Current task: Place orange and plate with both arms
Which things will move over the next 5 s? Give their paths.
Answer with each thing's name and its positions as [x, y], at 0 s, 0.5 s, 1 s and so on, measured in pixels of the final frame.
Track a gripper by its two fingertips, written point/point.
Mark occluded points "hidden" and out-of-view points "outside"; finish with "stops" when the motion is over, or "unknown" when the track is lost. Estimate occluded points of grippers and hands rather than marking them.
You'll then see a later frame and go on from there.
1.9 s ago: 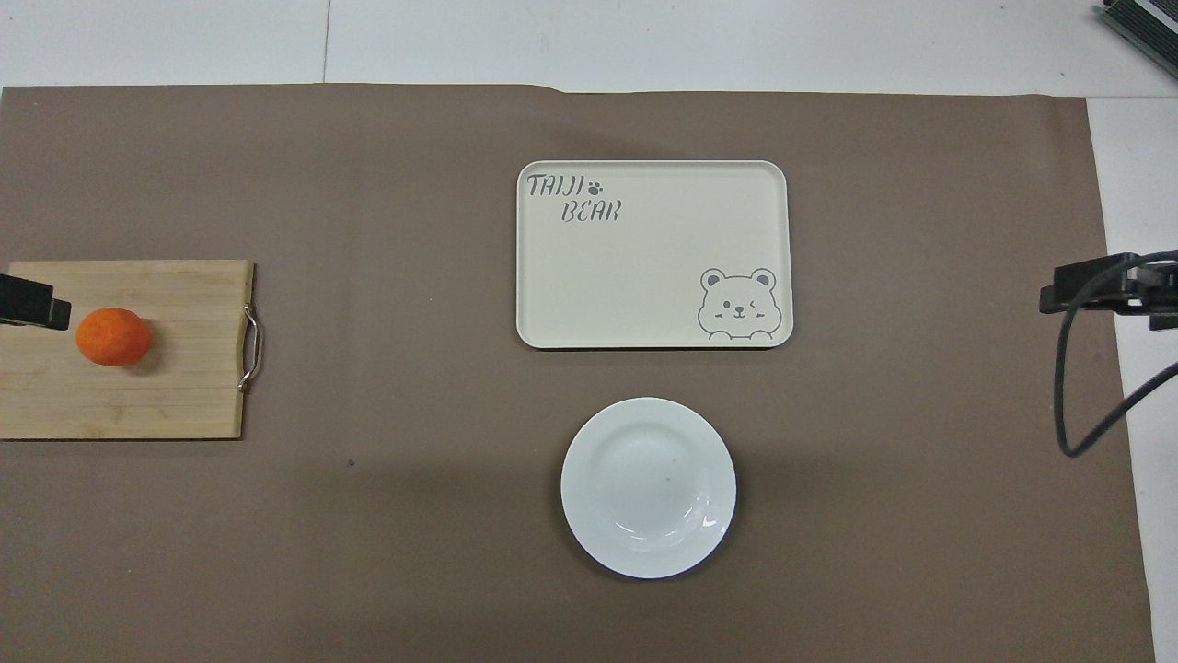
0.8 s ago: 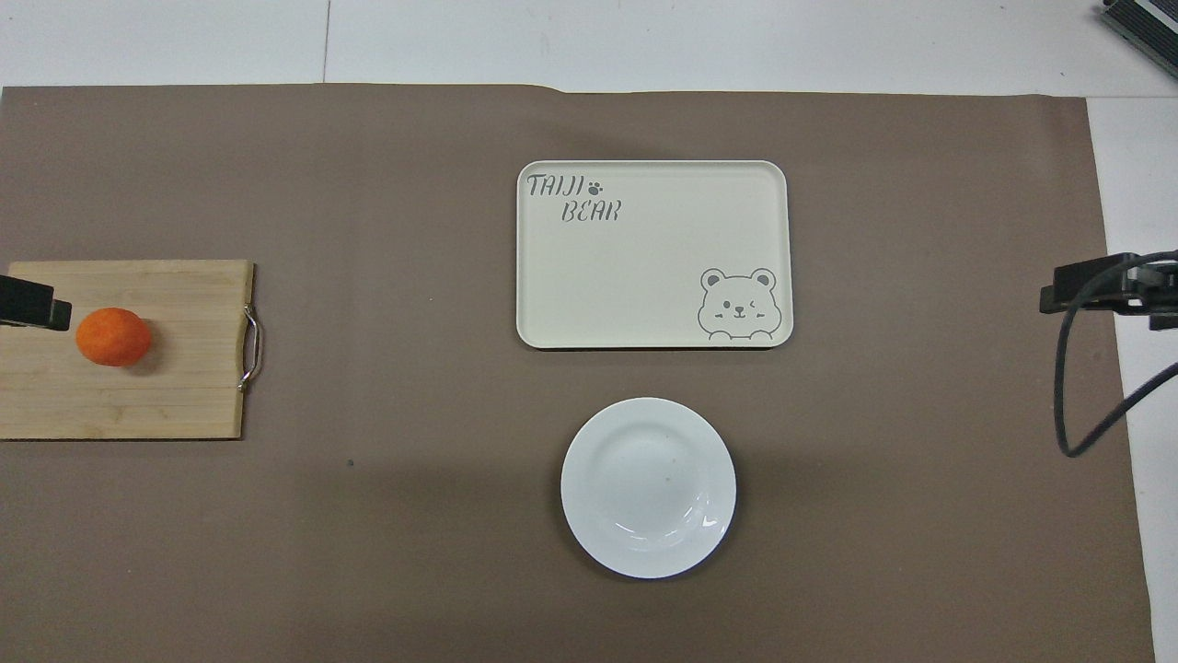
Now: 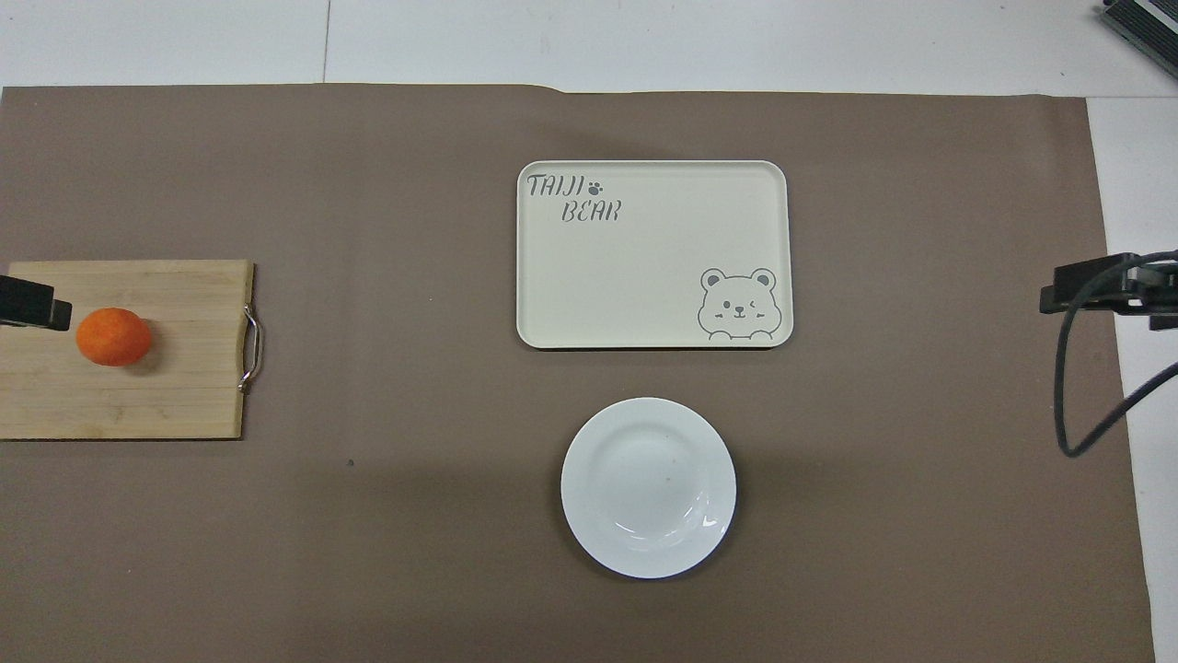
orange: [114, 337] [114, 337] [114, 337] [114, 337] [114, 337] [114, 337] [114, 337] [113, 336] [122, 326] [225, 293] hidden
robot's left gripper: [53, 317]/outside [53, 317]/outside [58, 317]/outside [55, 316]/outside [17, 313]/outside [66, 326]/outside [121, 331]/[46, 319] [138, 340]/[67, 330] [127, 334]/[68, 326] [267, 305]/[205, 288] [517, 373]/[457, 359]

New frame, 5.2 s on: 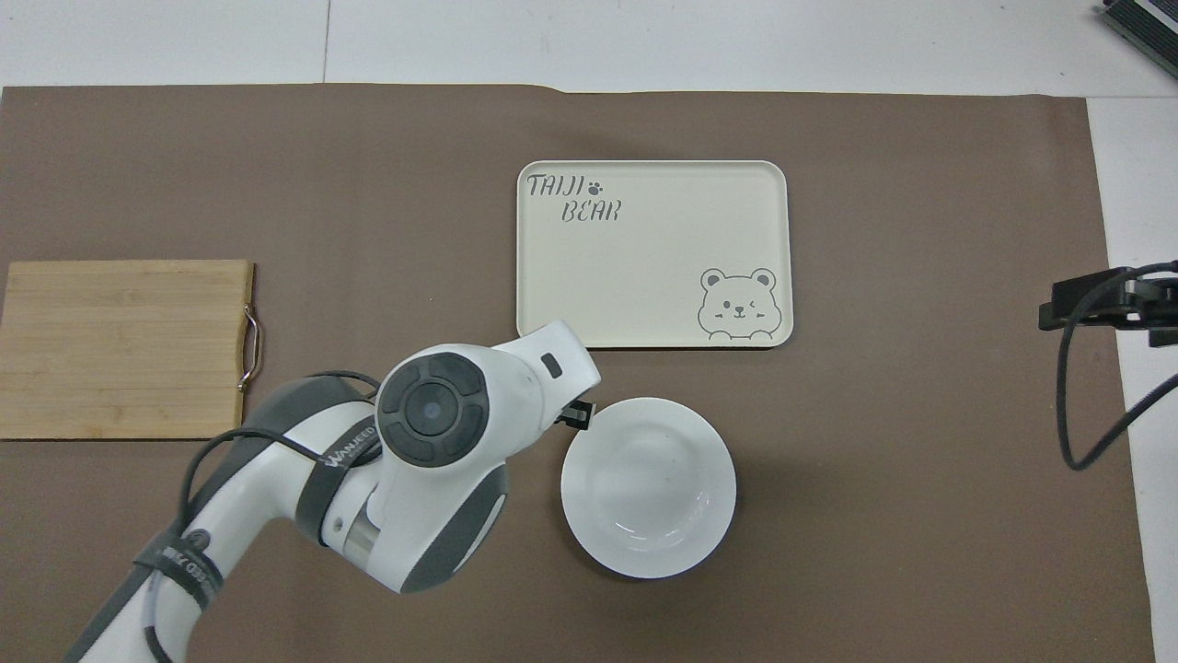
orange: hidden hidden hidden hidden [644, 453] [644, 453] [644, 453] [644, 453] [644, 452] [639, 446] [661, 420]
white round plate: [648, 488] [648, 488] [648, 488] [648, 488] [648, 488] [648, 488] [648, 488] [648, 488] [647, 488] [643, 485] [666, 457]
robot's left gripper: [576, 406]/[516, 393] [667, 460]/[610, 449] [689, 476]/[621, 463] [675, 470]/[605, 459] [568, 393]/[491, 391] [327, 337]/[243, 326] [130, 296]/[24, 285] [98, 279]/outside [96, 291]/outside [98, 303]/outside [92, 306]/outside
robot's right gripper: [1152, 334]/[1049, 318] [1138, 335]/[1036, 327] [1123, 349]/[1024, 342] [1059, 367]/[975, 371] [908, 390]/[847, 398] [820, 443]/[771, 449] [779, 478]/[739, 479] [732, 490]/[693, 486] [717, 502]/[692, 497] [705, 500]/[701, 499] [733, 471]/[730, 471]

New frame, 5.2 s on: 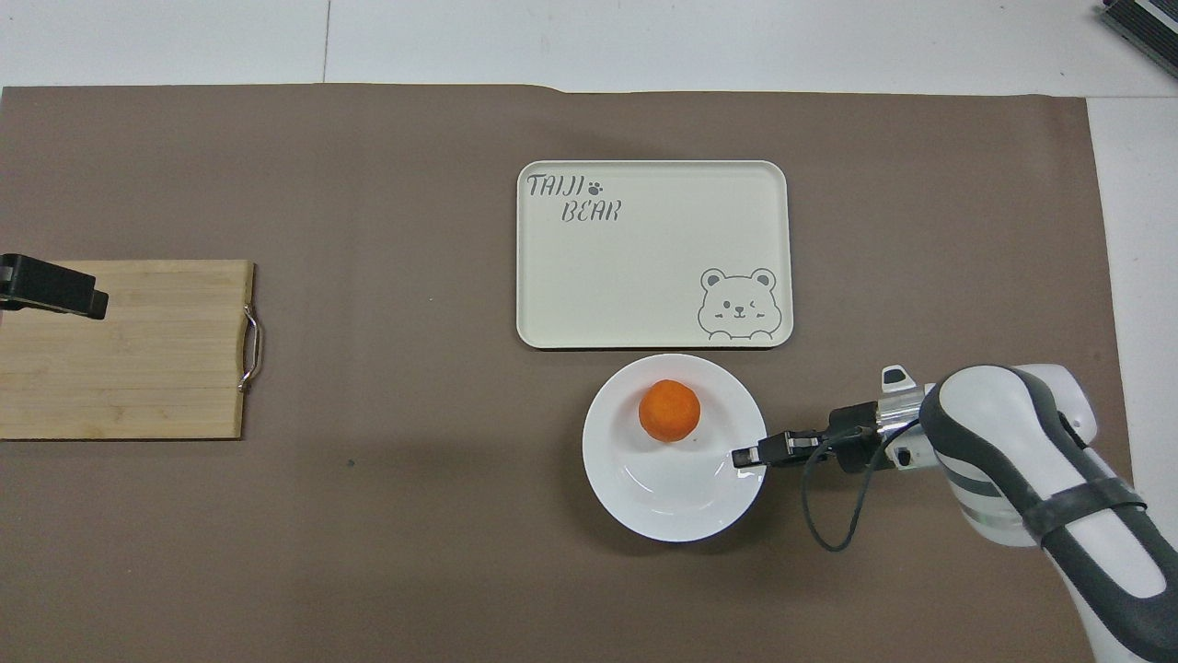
orange: [668, 411] [666, 323] [657, 242] [643, 219] [645, 224] stops
white round plate: [674, 448] [668, 360] [657, 278] [644, 255] [644, 261] stops
robot's right gripper: [737, 461]/[734, 460] [731, 380]/[729, 379] [717, 292]/[715, 290] [702, 277]/[700, 275] [703, 284]/[701, 282] [721, 288]/[703, 276] [763, 274]/[725, 257] [872, 254]/[810, 251] [1001, 275]/[921, 278] [1105, 298]/[1011, 297] [1157, 339]/[1054, 334]

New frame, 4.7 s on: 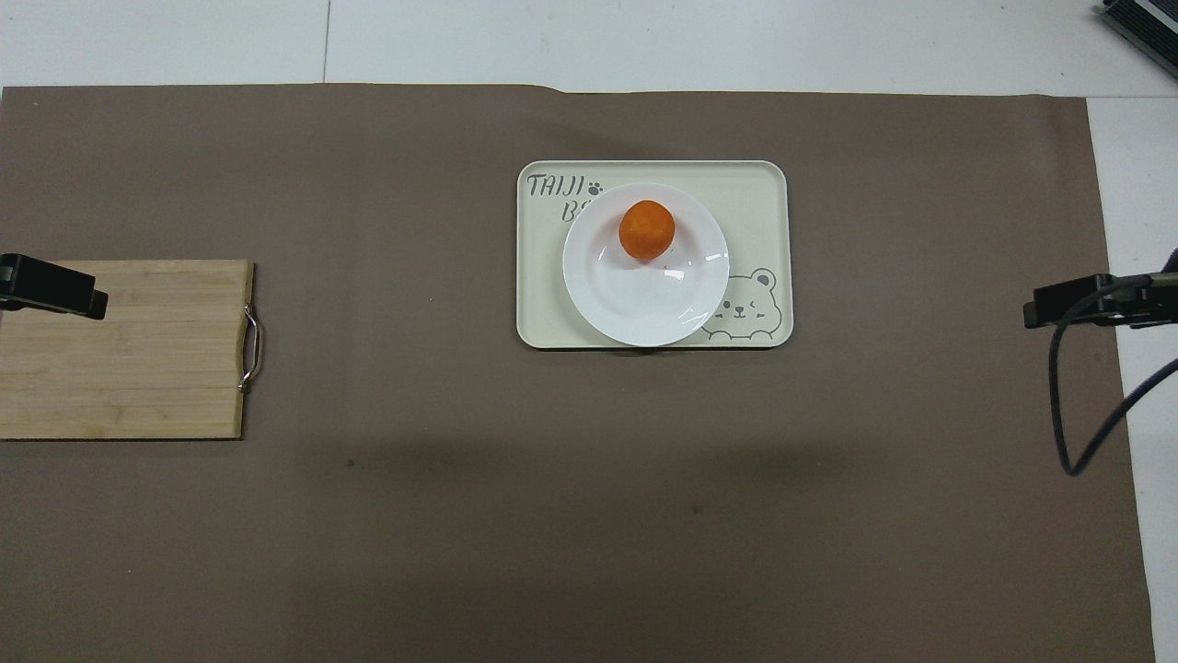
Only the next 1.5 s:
robot's right gripper: [1131, 316]/[1033, 315] [1170, 356]/[1065, 347] [1164, 340]/[1057, 332] [1158, 325]/[1051, 324]

